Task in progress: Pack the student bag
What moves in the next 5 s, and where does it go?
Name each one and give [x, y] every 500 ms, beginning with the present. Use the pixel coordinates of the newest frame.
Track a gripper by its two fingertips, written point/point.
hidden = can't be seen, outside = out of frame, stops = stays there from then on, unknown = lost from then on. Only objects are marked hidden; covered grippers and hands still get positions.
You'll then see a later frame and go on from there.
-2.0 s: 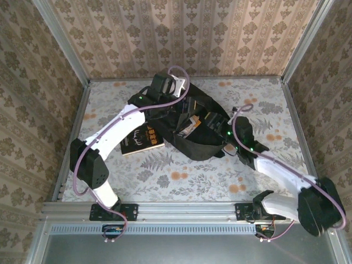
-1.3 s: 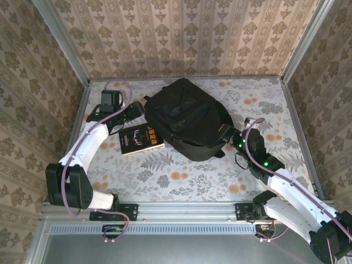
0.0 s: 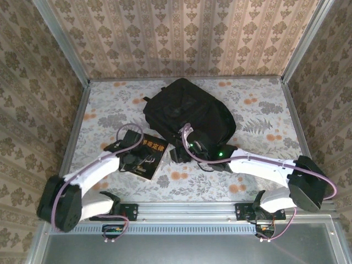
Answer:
black book with orange title: [146, 157] [146, 157] [145, 157] [149, 160] [153, 163] [153, 162] [153, 161] [154, 158] [152, 150] [150, 142] [151, 137]
left gripper: [151, 152]/[150, 156] [141, 150]/[139, 155] [145, 145]/[144, 150] [147, 151]/[145, 156] [149, 156]/[147, 160] [149, 156]/[147, 160] [148, 154]/[147, 158] [148, 148]/[146, 152] [148, 140]/[147, 144] [149, 132]/[148, 135] [147, 129]/[147, 133]
right gripper: [171, 152]/[173, 160] [160, 156]/[163, 163] [156, 160]/[158, 166] [159, 155]/[162, 162] [161, 152]/[164, 160] [160, 155]/[164, 160] [159, 155]/[163, 159] [159, 151]/[162, 155] [160, 144]/[163, 147] [161, 137]/[163, 140] [166, 129]/[170, 135]

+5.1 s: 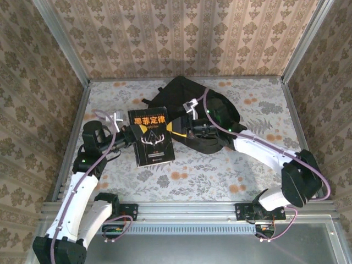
black book with orange title: [151, 136] [150, 123] [148, 109] [146, 104] [148, 105] [155, 107] [163, 110] [206, 110] [250, 123] [256, 124] [254, 124]
left gripper: [147, 129]/[146, 133] [142, 117]/[142, 121] [136, 105]/[138, 110] [134, 101]/[136, 106] [135, 101]/[137, 106] [138, 102]/[141, 109] [142, 104]/[146, 113] [171, 103]/[171, 112] [213, 120]/[211, 123] [210, 117]/[207, 120] [200, 113]/[197, 115]
right gripper: [167, 128]/[171, 134] [166, 123]/[168, 134] [166, 119]/[166, 134] [166, 117]/[164, 131] [164, 115]/[164, 131] [169, 114]/[170, 127] [176, 114]/[177, 123] [213, 115]/[213, 120] [252, 129]/[251, 134] [257, 131]/[256, 135] [256, 130]/[255, 134]

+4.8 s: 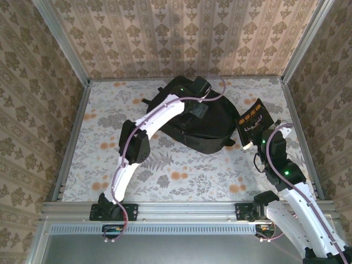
black backpack: [193, 114] [192, 115] [189, 117] [182, 121] [181, 123] [182, 124] [182, 124] [178, 124] [175, 126] [178, 128] [176, 129]
black book with orange title: [255, 124] [251, 123] [243, 125] [226, 130] [216, 125] [213, 119] [212, 120] [206, 126] [195, 131] [183, 125] [171, 128]
left gripper: [203, 114]/[200, 116] [196, 111]/[193, 113] [188, 108]/[186, 110] [179, 105]/[177, 108] [193, 111]/[191, 114] [212, 112]/[210, 115] [203, 113]/[200, 115] [191, 111]/[188, 113] [187, 106]/[185, 109] [189, 103]/[188, 106] [186, 104]/[184, 107]
right gripper: [257, 130]/[256, 135] [254, 130]/[254, 134] [247, 130]/[247, 134] [233, 131]/[233, 136] [223, 124]/[224, 129] [220, 117]/[221, 123] [219, 118]/[219, 123] [214, 125]/[215, 130] [204, 129]/[205, 134] [192, 122]/[193, 128] [183, 120]/[183, 127]

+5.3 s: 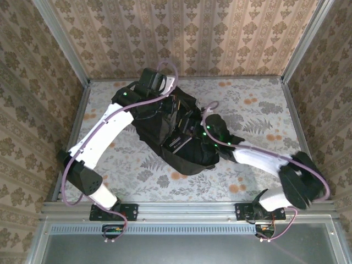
black backpack: [174, 129] [173, 135] [172, 138] stops
black book with orange title: [169, 133] [164, 137] [162, 139] [162, 139] [162, 139] hidden hidden hidden hidden hidden hidden
left gripper: [179, 104]/[178, 107] [172, 115]/[171, 118] [178, 121]/[176, 124] [178, 124]/[175, 129] [165, 128]/[159, 136] [139, 130]/[128, 146] [141, 130]/[131, 144] [142, 133]/[135, 143] [142, 135]/[139, 141] stops
right gripper: [182, 118]/[182, 127] [204, 126]/[205, 133] [208, 131]/[210, 138] [207, 133]/[209, 141] [207, 136]/[208, 143] [197, 138]/[199, 144] [184, 145]/[186, 150] [165, 156]/[168, 161] [154, 159]/[159, 163] stops

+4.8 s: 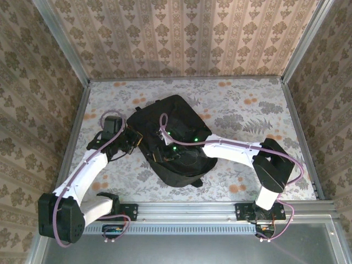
right gripper: [153, 156]/[157, 161] [150, 161]/[156, 163] [151, 159]/[155, 162] [145, 159]/[149, 156] [145, 159]/[148, 156] [146, 158]/[149, 155] [147, 158]/[150, 156] [147, 160]/[149, 158] [148, 163]/[150, 160] stops

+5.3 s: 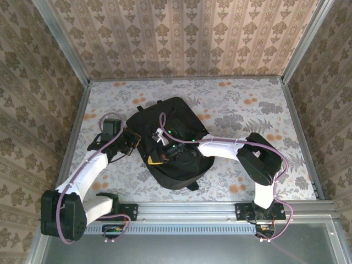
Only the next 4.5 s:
black backpack: [171, 142] [171, 141] [171, 141] [171, 140] [170, 137] [167, 132] stops
left gripper: [141, 137]/[137, 144] [140, 136]/[137, 143] [140, 135]/[137, 142] [141, 132]/[137, 138] [140, 127]/[137, 132] [141, 112]/[135, 118] [138, 124]/[129, 137] [137, 129]/[130, 143] [137, 132]/[132, 142] [136, 134]/[134, 142]
right gripper: [149, 162]/[151, 160] [153, 163]/[155, 162] [157, 163]/[159, 164] [160, 166]/[162, 166] [163, 174]/[165, 174] [158, 171]/[160, 172] [153, 149]/[157, 153] stops

